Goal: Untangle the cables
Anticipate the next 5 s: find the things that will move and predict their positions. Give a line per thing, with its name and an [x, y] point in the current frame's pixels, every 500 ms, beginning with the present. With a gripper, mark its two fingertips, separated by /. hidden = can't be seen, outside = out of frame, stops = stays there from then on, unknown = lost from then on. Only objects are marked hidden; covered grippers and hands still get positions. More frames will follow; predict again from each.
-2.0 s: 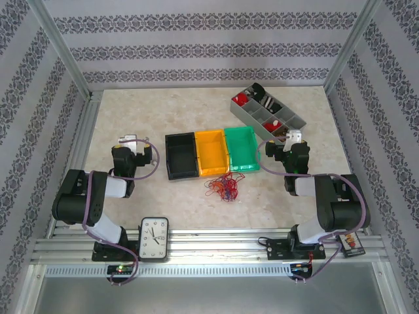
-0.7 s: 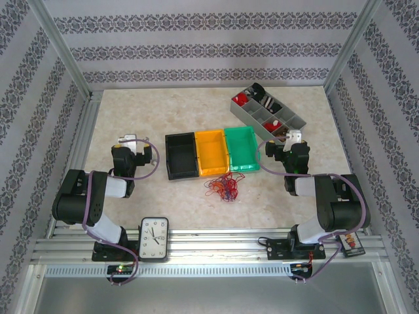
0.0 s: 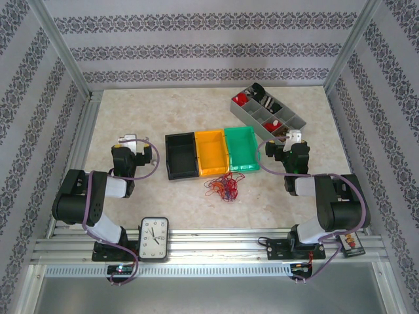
black plastic bin: [182, 156] [182, 156] [182, 156] [182, 156] [182, 156] [184, 152] [188, 143] [190, 140] stops
yellow plastic bin: [212, 152] [212, 152] [212, 152] [212, 152] [212, 152] [214, 149] [218, 142] [219, 139] stops
green plastic bin: [242, 149] [242, 149] [242, 149] [242, 149] [242, 149] [244, 147] [248, 141] stops
thin red cable: [232, 183] [232, 183] [232, 183] [232, 183] [232, 183] [232, 183] [232, 183] [233, 183] [235, 183] [236, 183] [244, 178]
robot's left gripper: [122, 145]/[145, 145] [116, 129]/[140, 127] [124, 137]/[147, 132] [150, 138]/[172, 136] [156, 153]/[176, 149] [164, 150]/[169, 149] [173, 138]/[175, 138] [168, 126]/[180, 124] [209, 169]/[220, 177] [212, 182]/[221, 191] [215, 179]/[224, 187]
robot's right gripper: [272, 140]/[294, 140] [271, 141]/[293, 141] [272, 112]/[292, 120] [252, 115]/[276, 121] [232, 134]/[254, 136] [224, 145]/[244, 144] [222, 159]/[241, 157] [230, 172]/[243, 171] [233, 175]/[242, 174] [238, 178]/[241, 178] [242, 177]/[245, 178]

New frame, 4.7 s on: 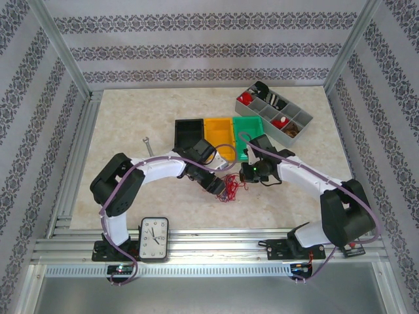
multicoloured cable tangle: [225, 187] [225, 185] [226, 184] [224, 181] [219, 175] [219, 175] [219, 175] [219, 174] [216, 172] [211, 172] [206, 173]
thin red cable: [237, 183] [249, 174] [261, 166] [268, 155] [255, 136] [248, 141] stops
thin red cable: [230, 187] [231, 185] [231, 184] [230, 181] [225, 175] [225, 175] [226, 175] [235, 174] [251, 169] [259, 166] [259, 170]
thin red cable: [228, 186] [228, 185] [228, 184] [227, 181] [221, 175] [221, 175] [222, 175] [224, 173] [223, 170] [220, 169] [216, 171]
robot's left gripper: [212, 182]/[221, 190] [216, 179]/[224, 186] [219, 181]/[223, 184] [214, 179]/[215, 180] [206, 168]/[214, 171] [207, 167]/[214, 169] [209, 168]/[213, 169] [211, 168]/[211, 168] [205, 167]/[206, 167] [200, 169]/[201, 169] [196, 167]/[197, 167]
robot's right gripper: [242, 178]/[242, 178] [242, 180]/[242, 180] [257, 166]/[257, 167] [276, 156]/[276, 157] [260, 130]/[260, 131] [233, 143]/[241, 145] [230, 167]/[235, 167] [238, 165]/[238, 165] [259, 158]/[259, 158] [275, 156]/[276, 156] [288, 162]/[288, 162]

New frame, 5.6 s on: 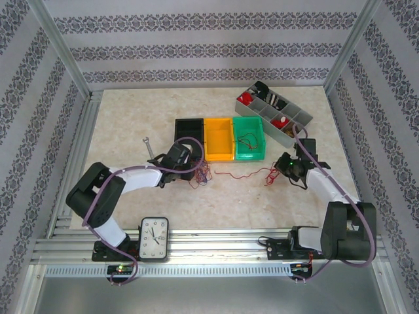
multicoloured cable tangle: [201, 173] [200, 175] [199, 175] [199, 176] [200, 176] [199, 176] [199, 176] [198, 175] [195, 174] [192, 173] [190, 173]
thin red cable: [259, 174] [258, 170] [256, 167] [255, 167] [256, 168] [261, 166] [266, 164] [272, 161] [272, 159] [268, 158] [255, 159]
thin red cable: [211, 173] [213, 173] [214, 173] [216, 175] [217, 177] [216, 174] [214, 169] [211, 164] [208, 152] [204, 140] [205, 140]
robot's left gripper: [184, 168]/[191, 169] [197, 150]/[208, 154] [235, 165]/[243, 172] [242, 170]/[243, 171] [241, 170]/[242, 170] [241, 170]/[241, 170] [240, 169]/[240, 169] [233, 157]/[233, 157] [207, 134]/[207, 134] [188, 132]/[188, 132] [176, 124]/[176, 124]
robot's right gripper: [278, 165]/[279, 166] [270, 158]/[270, 159] [266, 155]/[267, 156] [262, 155]/[263, 156] [252, 162]/[261, 166] [261, 166]/[270, 170] [266, 170]/[266, 170] [290, 171]/[291, 171] [302, 175]/[302, 175] [314, 181]/[314, 181] [318, 183]/[318, 183]

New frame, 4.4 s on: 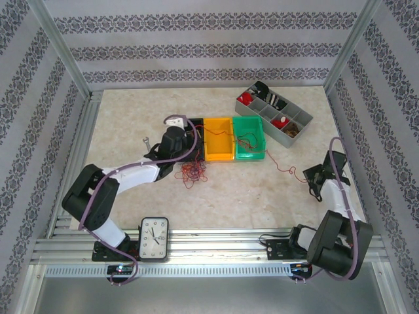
multicoloured cable tangle: [192, 173] [190, 173] [188, 173] [186, 173] [182, 173] [179, 173] stops
thin red cable: [270, 158] [258, 159] [245, 159] [237, 159] [251, 160] [265, 162] [266, 157] [258, 149] [250, 140] [245, 136] [244, 138]
thin red cable: [204, 140] [205, 140] [206, 140] [205, 141] [199, 144] [192, 147] [189, 145] [188, 141] [187, 136] stops
robot's left gripper: [196, 132]/[196, 132] [178, 125]/[178, 125] [191, 131]/[192, 131] [202, 137]/[202, 137] [183, 138]/[184, 138] [168, 145]/[168, 144] [158, 145]/[159, 144] [168, 146]/[169, 146] [172, 145]/[173, 145] [174, 145]/[174, 145] [175, 144]/[176, 143]
robot's right gripper: [311, 179]/[311, 179] [318, 183]/[318, 183] [286, 169]/[286, 169] [269, 160]/[269, 160] [317, 148]/[318, 148] [329, 165]/[330, 166] [334, 178]/[334, 178] [310, 159]/[310, 160] [285, 134]/[285, 134] [268, 125]/[269, 125] [255, 124]/[255, 124]

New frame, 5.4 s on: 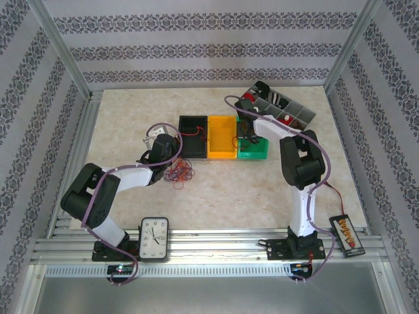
thin red cable: [244, 140] [242, 139] [231, 162] [228, 167] [230, 166] [238, 159] [250, 144] [250, 137] [250, 139] stops
robot's right gripper: [248, 134]/[249, 134] [247, 127]/[254, 129] [238, 127]/[246, 128] [223, 157]/[232, 156] [225, 175]/[231, 174] [235, 163]/[235, 163] [246, 145]/[246, 145] [249, 132]/[249, 132] [248, 136]/[248, 136] [247, 138]/[247, 138] [244, 138]/[247, 139]

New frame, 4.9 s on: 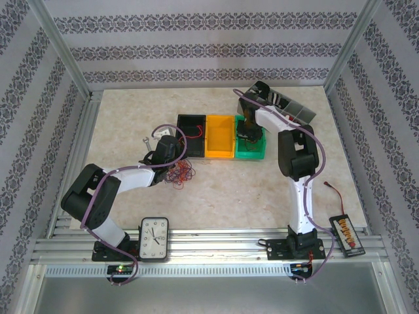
thin red cable: [190, 135] [193, 136] [197, 139] [203, 141] [208, 142] [207, 140] [205, 138] [206, 136] [207, 133] [204, 131] [201, 130]
robot's left gripper: [181, 145]/[182, 145] [182, 145]/[183, 145] [189, 147]/[190, 147] [195, 145]/[196, 145] [199, 139]/[199, 139] [199, 131]/[199, 131] [201, 124]/[201, 124] [202, 122]/[202, 122] [203, 110]/[203, 110] stops
robot's right gripper: [244, 138]/[246, 139] [245, 130]/[250, 132] [224, 135]/[232, 136] [202, 137]/[211, 138] [199, 127]/[206, 128] [207, 130]/[212, 133] [202, 137]/[207, 140] [199, 136]/[206, 138] [204, 136]/[211, 137] [206, 134]/[212, 136] [203, 132]/[205, 132]

